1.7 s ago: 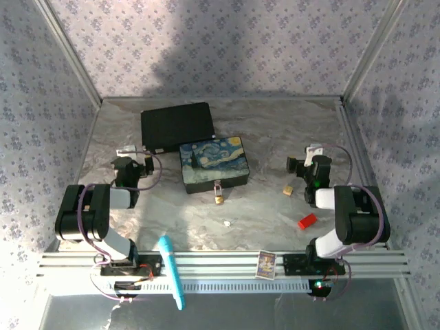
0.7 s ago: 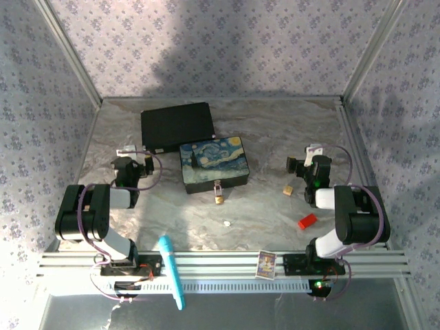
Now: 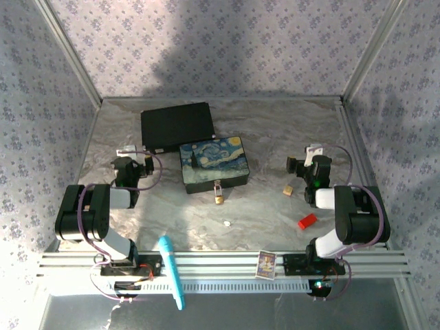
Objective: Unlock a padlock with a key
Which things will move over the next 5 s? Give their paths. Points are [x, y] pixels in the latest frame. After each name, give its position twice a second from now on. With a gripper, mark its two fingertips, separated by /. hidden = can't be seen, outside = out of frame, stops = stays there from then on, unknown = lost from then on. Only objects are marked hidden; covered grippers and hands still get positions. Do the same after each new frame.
left gripper: [151, 171]/[150, 158] [153, 161]/[148, 150] [167, 166]/[160, 158] [195, 192]/[189, 185] [201, 204]/[196, 197] [200, 203]/[195, 195] [200, 203]/[195, 195] [207, 207]/[203, 199] [210, 211]/[211, 194] [212, 215]/[216, 190] [211, 211]/[212, 196]
right gripper: [288, 171]/[289, 159] [281, 168]/[283, 157] [264, 183]/[265, 172] [236, 218]/[234, 208] [226, 230]/[221, 219] [226, 231]/[221, 220] [227, 229]/[224, 222] [228, 222]/[227, 216] [223, 214]/[223, 209] [216, 211]/[216, 207] [212, 210]/[212, 206]

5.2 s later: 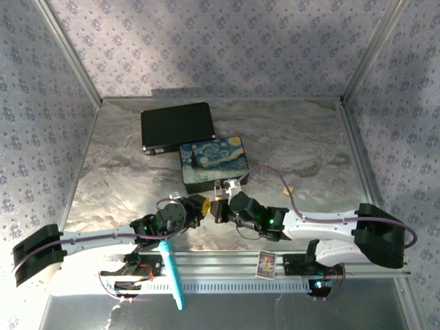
small silver key: hidden hidden [209, 187] [213, 186] hidden hidden [226, 192] [237, 196] [246, 200] [246, 202] [245, 204]
left gripper: [209, 206]/[208, 199] [206, 205]/[206, 201] [209, 183]/[207, 180] [213, 182]/[212, 178] [218, 184]/[217, 181] [217, 185]/[216, 182] [214, 185]/[211, 180] [221, 197]/[219, 188] [228, 203]/[228, 192] [225, 204]/[224, 193] [221, 202]/[220, 195]
right gripper: [211, 210]/[211, 206] [207, 209]/[207, 205] [214, 192]/[216, 187] [217, 192]/[220, 185] [215, 191]/[219, 186] [214, 192]/[217, 188] [223, 193]/[225, 191] [239, 198]/[240, 196] [247, 203]/[248, 200] stops

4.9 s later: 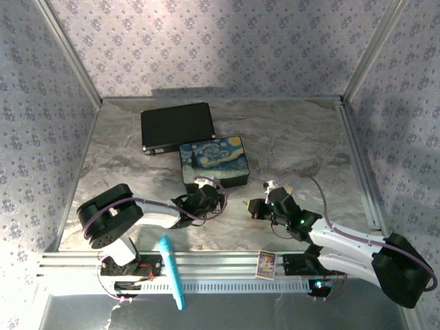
Starry Night tin box: [214, 164] [212, 165] [209, 165] [207, 166] [205, 166] [205, 166] [204, 166] [204, 167] stops
small silver key: [246, 204] [239, 205] [225, 201] [223, 201] [221, 201] [220, 200] [219, 200] [219, 199] [220, 198] [221, 199] [223, 200]
right gripper: [247, 206]/[248, 204] [241, 207]/[241, 204] [226, 204]/[227, 201] [224, 203]/[225, 200] [222, 202]/[223, 200] [221, 202]/[222, 200] [220, 202]/[221, 199] [221, 200]/[222, 198] [222, 200]/[223, 197] stops

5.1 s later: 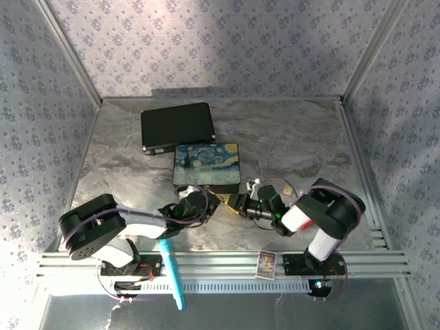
Starry Night tin box: [207, 169] [207, 170] [208, 170] [208, 171] [207, 170] [207, 170] [206, 171] [204, 172] [202, 171] [198, 170] [196, 169]
brass padlock: [215, 195] [215, 196] [215, 196] [215, 197] [214, 197] [213, 198] [212, 199] [209, 202] hidden hidden hidden
small silver key: [223, 200] [223, 201] [223, 202] [222, 203] [221, 205] [220, 206] [219, 207] [217, 209] hidden hidden hidden
left gripper: [221, 199]/[218, 195] [221, 200]/[218, 196] [221, 201]/[217, 197] [221, 201]/[217, 197] [220, 202]/[216, 198] [219, 203]/[215, 199] [217, 204]/[214, 200] [215, 207]/[211, 202] [210, 208]/[207, 203] [204, 209]/[201, 203] [200, 209]/[197, 203]
right gripper: [224, 202]/[225, 199] [223, 204]/[225, 201] [223, 205]/[224, 202] [222, 206]/[223, 204] [222, 208]/[222, 205] [221, 210]/[221, 206] [222, 205]/[222, 199] [225, 192]/[225, 183] [224, 186]/[224, 175] [222, 185]/[222, 173] [220, 184]/[220, 172]

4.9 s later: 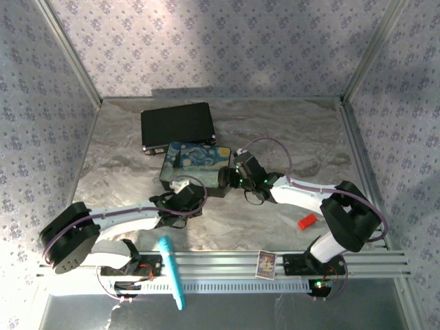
Starry Night tin box: [196, 169] [196, 169] [196, 169] [197, 169] [200, 170] [201, 171] [201, 171] [201, 171] [202, 170] [207, 170] [213, 169]
left gripper: [199, 209]/[196, 204] [205, 207]/[203, 202] [211, 206]/[209, 200] [215, 205]/[214, 199] [211, 206]/[208, 194] [188, 204]/[183, 190] [183, 204]/[178, 190] [184, 204]/[179, 191] [188, 203]/[182, 190] [201, 197]/[196, 186] [214, 190]/[209, 182]
right gripper: [220, 184]/[220, 172] [221, 184]/[221, 171] [222, 184]/[222, 171] [223, 183]/[223, 170] [222, 181]/[221, 169] [210, 202]/[209, 188] [204, 210]/[202, 197] [200, 213]/[198, 201] [198, 215]/[197, 204] [206, 214]/[206, 205] [214, 213]/[215, 205]

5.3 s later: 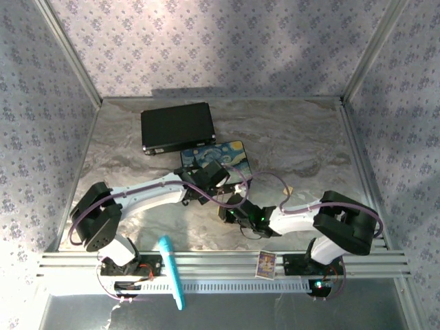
Starry Night tin box: [216, 169] [217, 166] [217, 164] [217, 163] [217, 163] stops
brass padlock: [221, 198] [220, 197] [219, 197] [220, 196] [221, 195] [222, 193] [226, 190] [230, 187] [231, 187] [229, 188] hidden
left gripper: [222, 186]/[217, 179] [224, 184]/[219, 177] [226, 184]/[221, 177] [227, 183]/[222, 176] [228, 183]/[223, 176] [229, 182]/[224, 175] [230, 181]/[225, 174] stops
right gripper: [219, 212]/[220, 206] [215, 208]/[218, 202] [214, 202]/[219, 198] [215, 201]/[219, 197] [216, 199]/[220, 195] [218, 197]/[222, 193] [223, 194]/[227, 190] [228, 190]/[232, 186] [228, 190]/[232, 186] [225, 192]/[229, 187] [225, 192]/[229, 186]

